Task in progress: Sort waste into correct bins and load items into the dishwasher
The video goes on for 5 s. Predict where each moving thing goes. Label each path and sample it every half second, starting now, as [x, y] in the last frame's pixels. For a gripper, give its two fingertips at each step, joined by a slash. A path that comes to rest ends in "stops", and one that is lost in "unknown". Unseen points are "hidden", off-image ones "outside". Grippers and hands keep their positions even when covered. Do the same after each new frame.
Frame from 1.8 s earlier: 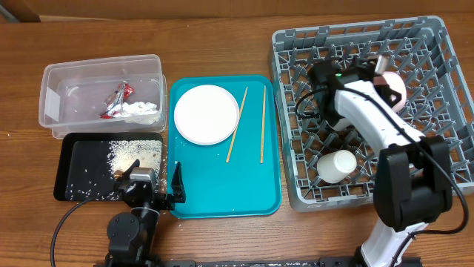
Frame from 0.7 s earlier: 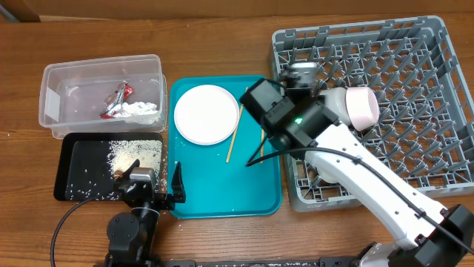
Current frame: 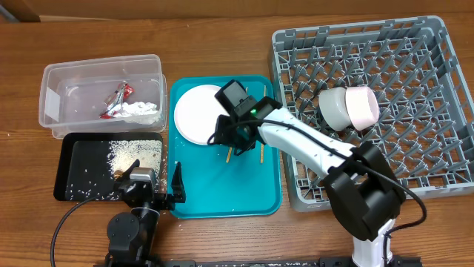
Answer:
pale pink plate: [207, 114] [207, 114] [207, 116] [237, 94] [266, 73] [321, 50] [340, 41] [325, 42] hidden hidden hidden
robot's right gripper: [216, 139]/[231, 142] [208, 140]/[218, 147] [213, 145]/[217, 148] [221, 151]/[221, 152] [276, 111]/[276, 111] [364, 69]/[365, 69] [364, 64]/[364, 64] [354, 59]/[354, 59] [343, 69]/[357, 70] [326, 60]/[337, 61] [239, 125]/[254, 123]

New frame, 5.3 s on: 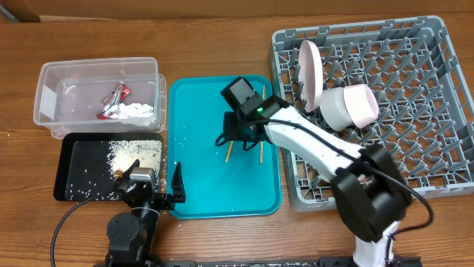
wooden chopstick: [237, 125] [237, 125] [245, 115] [268, 62] [292, 70] hidden hidden hidden hidden hidden hidden
wooden chopstick: [263, 124] [263, 124] [263, 124] [263, 124] [263, 124] [263, 124] [263, 124] [263, 124] [263, 124] [261, 124] [249, 108]
robot's right gripper: [228, 131]/[241, 132] [232, 142]/[238, 143] [242, 149]/[242, 149] [283, 84]/[283, 84] [296, 97]/[299, 96] [258, 126]/[272, 121] [254, 136]/[269, 130] [264, 143]/[269, 141] [258, 149]/[268, 145] [254, 149]/[266, 143] [264, 147]/[264, 147]

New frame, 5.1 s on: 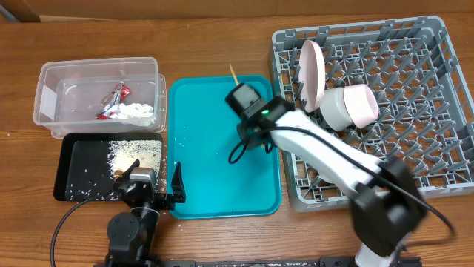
wooden chopstick: [247, 104] [280, 89] [294, 87] [295, 94] [295, 99] stops
robot's right gripper: [259, 135]/[260, 135] [301, 101]/[301, 101] [296, 121]/[314, 116] [255, 125]/[298, 104] [284, 169]/[326, 139] [368, 125]/[423, 121] [377, 131]/[424, 135] [358, 147]/[398, 151] [349, 147]/[386, 150] stops

